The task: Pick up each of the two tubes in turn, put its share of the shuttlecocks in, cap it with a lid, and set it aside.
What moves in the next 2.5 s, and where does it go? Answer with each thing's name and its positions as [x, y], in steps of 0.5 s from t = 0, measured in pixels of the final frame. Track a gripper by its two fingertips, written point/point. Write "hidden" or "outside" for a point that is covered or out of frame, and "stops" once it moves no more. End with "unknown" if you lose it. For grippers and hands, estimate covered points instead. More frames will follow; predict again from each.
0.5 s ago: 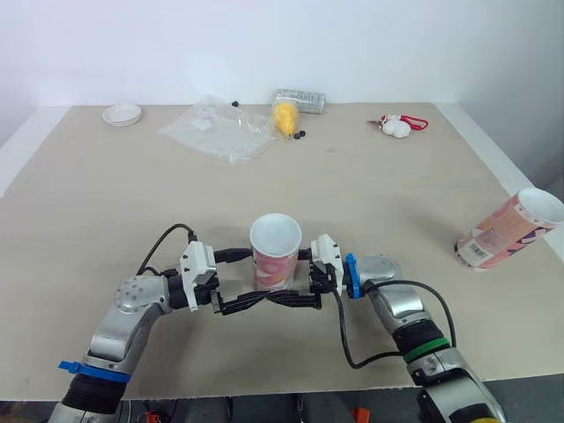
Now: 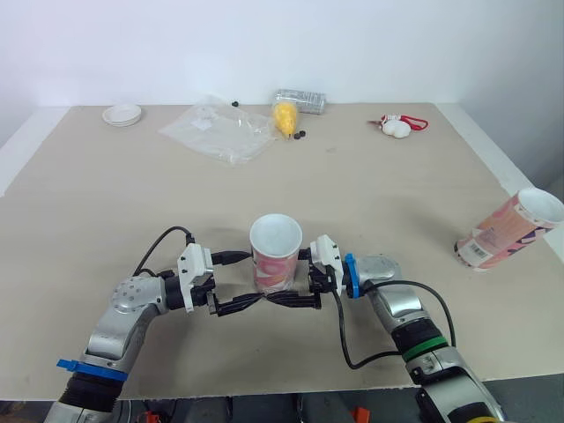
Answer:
pink shuttlecock tube with white lid: [275, 256] [276, 254] [275, 252] [295, 231] [390, 206] [435, 209]
left gripper: [252, 255]/[266, 294] [251, 253]/[265, 292] [250, 252]/[264, 291] [254, 250]/[268, 289] [263, 244]/[275, 285] [270, 245]/[282, 285]
right gripper: [267, 256]/[264, 296] [267, 255]/[264, 294] [266, 254]/[263, 293] [286, 235]/[277, 269] [383, 214]/[354, 235] [430, 216]/[394, 232]

